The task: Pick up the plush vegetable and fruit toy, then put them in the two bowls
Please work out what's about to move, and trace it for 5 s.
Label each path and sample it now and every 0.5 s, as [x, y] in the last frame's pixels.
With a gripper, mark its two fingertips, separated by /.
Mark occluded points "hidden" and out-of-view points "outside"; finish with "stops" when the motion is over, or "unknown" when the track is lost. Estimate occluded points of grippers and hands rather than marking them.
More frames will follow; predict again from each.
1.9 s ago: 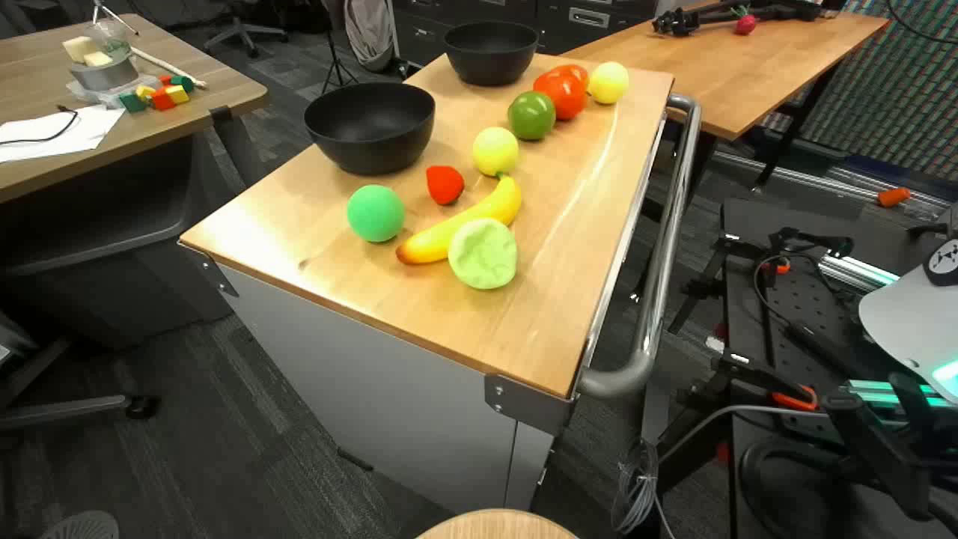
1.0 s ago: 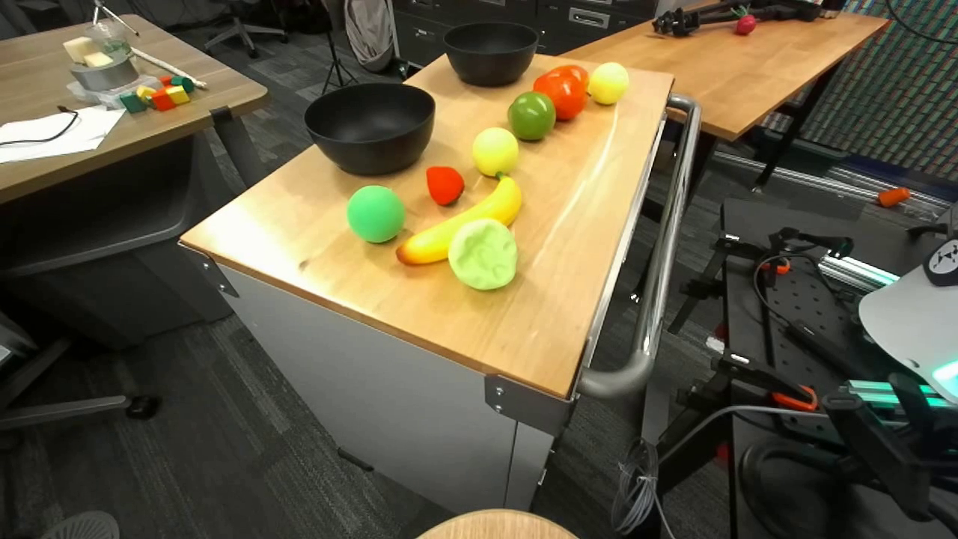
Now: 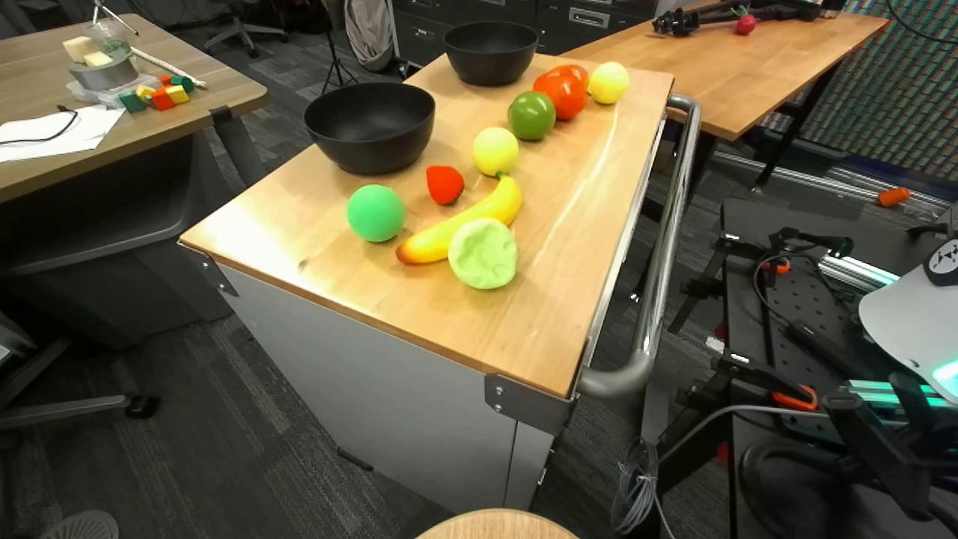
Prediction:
yellow toy lemon: [495, 151] [495, 151] [495, 151] [495, 151] [495, 151] [495, 151] [495, 151] [495, 151] [495, 149] [442, 72] [388, 34]
gripper: outside outside outside outside outside outside/[592, 4] [530, 88]/[512, 119] [500, 125]/[480, 156] [503, 145]/[491, 164] [461, 49]/[450, 75] [392, 19]/[377, 46]

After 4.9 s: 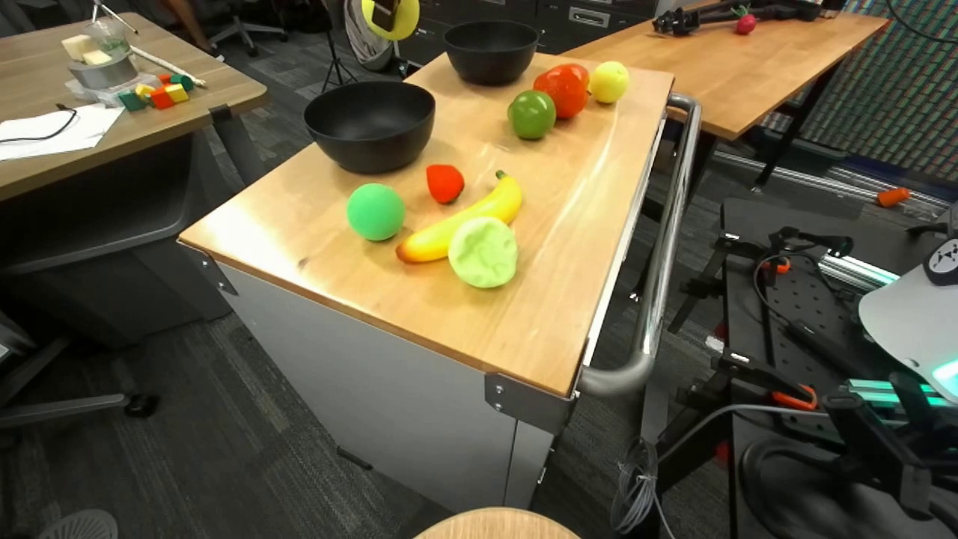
yellow toy lemon: [391, 12] [380, 91] [373, 126] [373, 126] [373, 126] [374, 127] [376, 127] [376, 127] [377, 128] [379, 126] [386, 128]
red toy strawberry: [445, 184] [445, 184] [445, 184] [445, 184] [445, 184] [444, 174] [443, 165] [384, 64] [360, 118] [346, 144] [349, 145]
gripper: outside/[383, 25] [386, 82]/[370, 107] [392, 97]/[363, 134] [456, 66]/[431, 109] [460, 125]/[433, 163] [461, 167]/[435, 199] [449, 168]/[435, 188] [378, 55]/[369, 86] [361, 109]/[351, 141] [333, 90]/[312, 135] [370, 95]/[355, 140]

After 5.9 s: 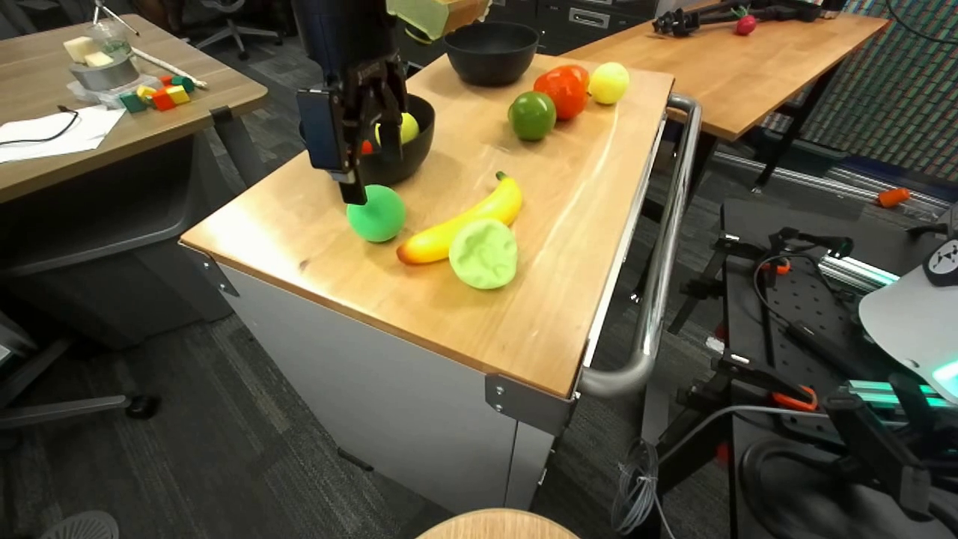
red toy strawberry: [355, 148] [352, 146] [349, 144] [349, 141] [353, 128] [350, 136] stops
bright green ball: [376, 213] [376, 211] [376, 210] [359, 190] [317, 55] [350, 38] [365, 142] [372, 145] stops
gripper: [392, 161]/[360, 202] [402, 182]/[372, 223] [400, 200]/[383, 228] [381, 191]/[368, 212] [334, 36]/[317, 53] [372, 38]/[358, 53] [406, 44]/[396, 71] outside/[460, 21] outside/[494, 25] [464, 106]/[502, 138] [486, 181]/[543, 216]

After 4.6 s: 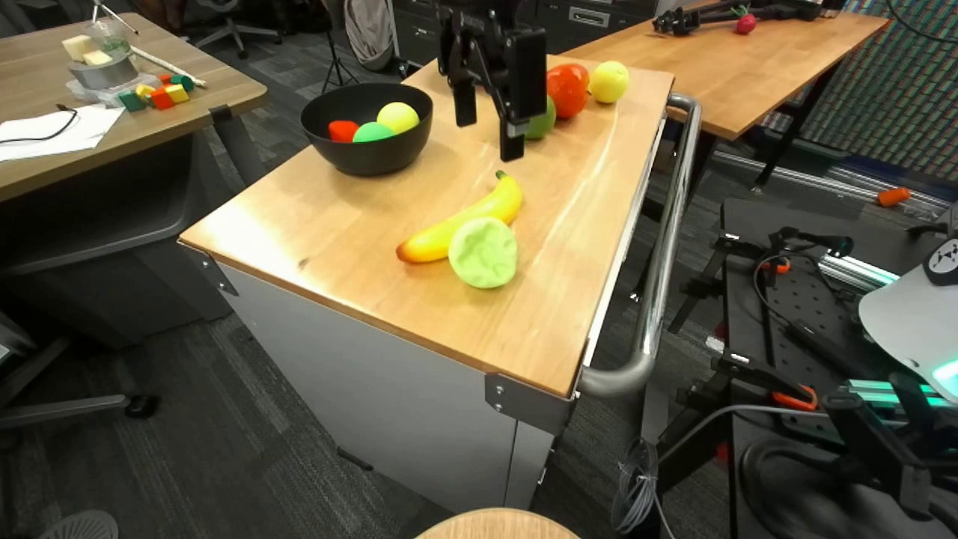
light green plush cabbage: [484, 253] [484, 253] [486, 257] [491, 267] [479, 260] [428, 124] [383, 19] [364, 13] [373, 18] [425, 1] [464, 1]
gripper: [468, 126]/[511, 158] [490, 190]/[550, 225] [489, 215]/[551, 252] [486, 251]/[527, 279] [484, 249]/[503, 263] [435, 71]/[446, 83] [384, 8]/[388, 20] outside/[367, 9] [381, 7]/[382, 17] outside outside

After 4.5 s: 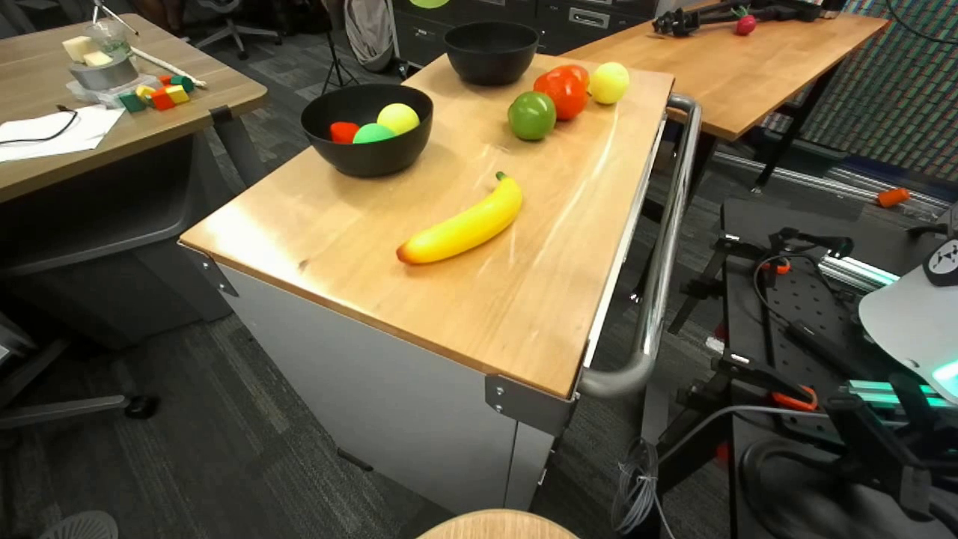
light green plush cabbage: [428, 0] [467, 1] [485, 25] [495, 44] stops
gripper: outside outside [495, 11]/[494, 22] outside/[478, 2] outside outside outside/[476, 36] [531, 58]/[518, 108] [548, 77]/[537, 128] [548, 96]/[540, 142] [539, 128]/[536, 147]

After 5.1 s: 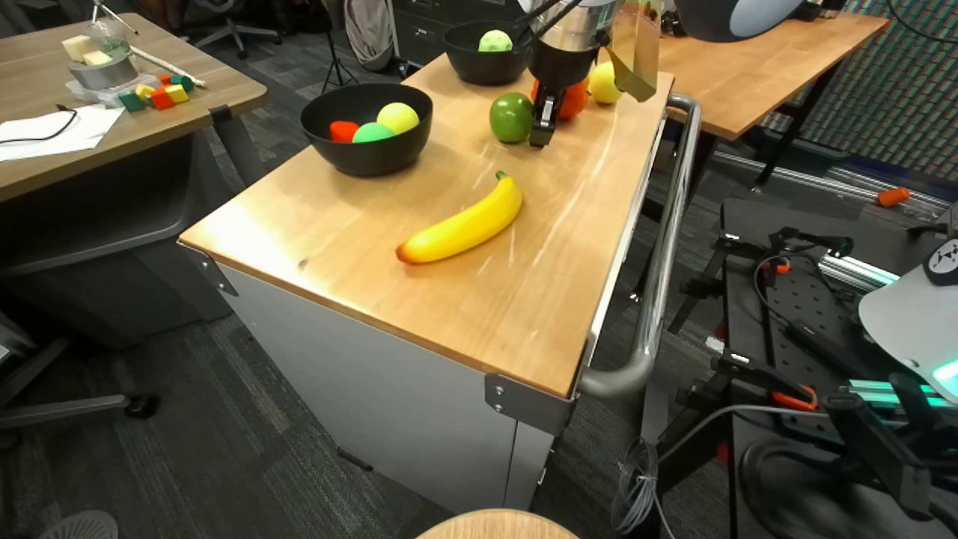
dark green toy pear: [512, 117] [491, 113] [479, 108] [470, 109] [466, 110] [464, 99] [396, 14] [354, 68] [356, 105] [361, 115] [361, 115]
gripper: [538, 127]/[535, 146] [516, 94]/[518, 143] [494, 74]/[511, 126] [480, 55]/[498, 100] [462, 106]/[485, 137] [468, 101]/[484, 121] [407, 3]/[422, 33] [360, 65]/[371, 97] [357, 31]/[369, 75] outside [585, 9]/[568, 50]

